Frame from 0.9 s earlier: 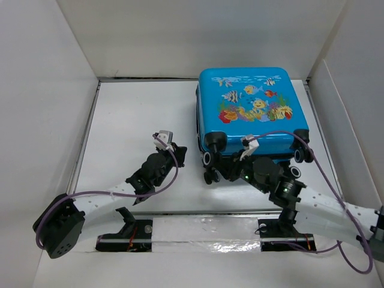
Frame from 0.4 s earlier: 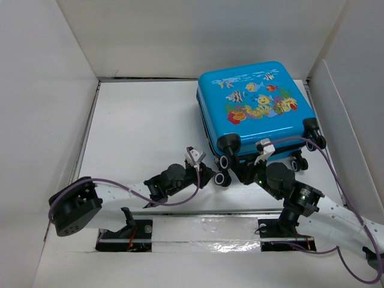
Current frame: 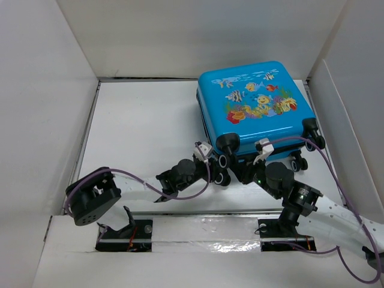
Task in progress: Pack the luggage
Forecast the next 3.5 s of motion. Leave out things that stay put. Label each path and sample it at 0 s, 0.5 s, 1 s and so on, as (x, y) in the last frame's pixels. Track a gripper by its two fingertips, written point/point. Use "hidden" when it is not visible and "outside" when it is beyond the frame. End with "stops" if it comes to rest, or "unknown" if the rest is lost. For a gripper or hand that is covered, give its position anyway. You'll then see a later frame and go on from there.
blue fish-print suitcase: (256, 114) (256, 114) (256, 113) (257, 113) (257, 112) (256, 113) (243, 117) (235, 117)
robot's left gripper: (217, 162)/(223, 166) (212, 154)/(218, 157) (209, 152)/(220, 157) (214, 152)/(220, 155) (216, 153)/(218, 154) (190, 133)/(192, 133) (171, 129)/(181, 128) (137, 135)/(149, 130)
robot's right gripper: (230, 164)/(232, 164) (229, 164)/(231, 164) (229, 165)/(230, 164) (229, 165)/(231, 164) (231, 164)/(233, 164) (232, 167)/(233, 166) (201, 165)/(203, 164) (156, 198)/(164, 179)

